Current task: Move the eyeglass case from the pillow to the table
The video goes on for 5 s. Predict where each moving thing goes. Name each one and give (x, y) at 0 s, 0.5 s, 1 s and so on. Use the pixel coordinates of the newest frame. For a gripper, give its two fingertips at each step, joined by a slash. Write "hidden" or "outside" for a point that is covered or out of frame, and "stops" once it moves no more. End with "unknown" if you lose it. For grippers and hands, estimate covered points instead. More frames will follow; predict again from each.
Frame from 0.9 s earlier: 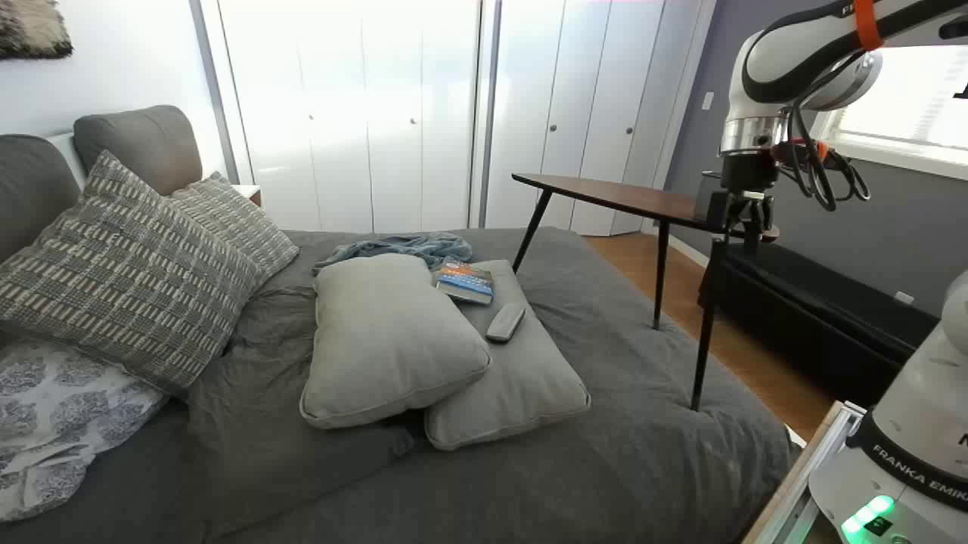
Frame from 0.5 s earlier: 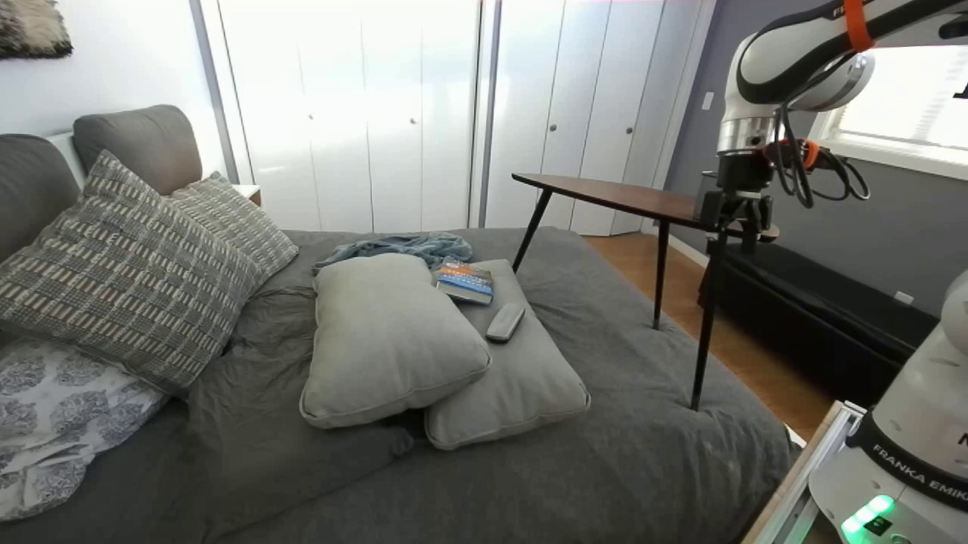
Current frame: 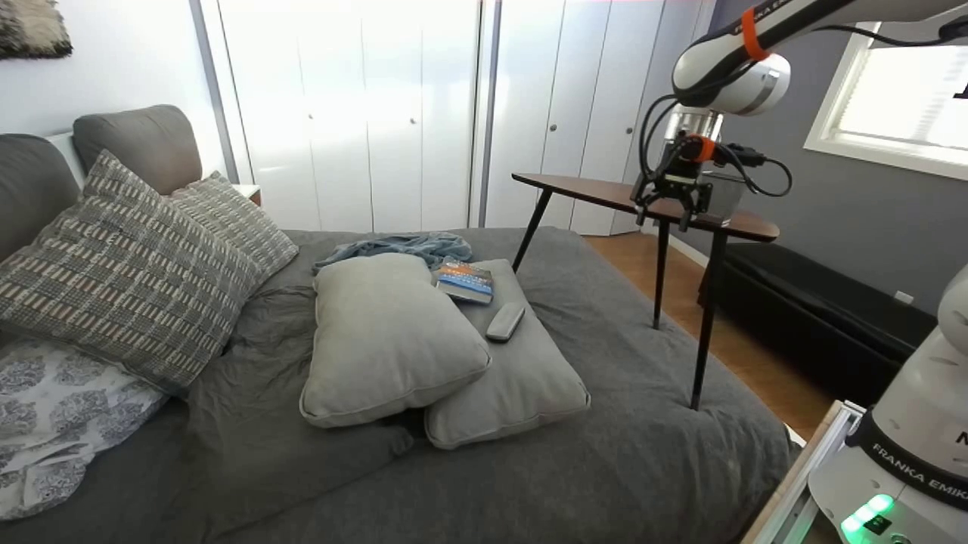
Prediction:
gray eyeglass case: (505, 322) (505, 322) (505, 322) (505, 322) (505, 322) (505, 316) (504, 306) (504, 296) (510, 262) (519, 216) (526, 181)
gripper: (681, 231)/(641, 226) (611, 244)/(573, 241) (598, 250)/(561, 246) (550, 291)/(518, 284) (526, 311)/(495, 304) (523, 317)/(491, 312) (519, 327)/(491, 324) (516, 313)/(493, 311) (528, 241)/(507, 237) (531, 213)/(511, 206) (548, 177)/(534, 166)

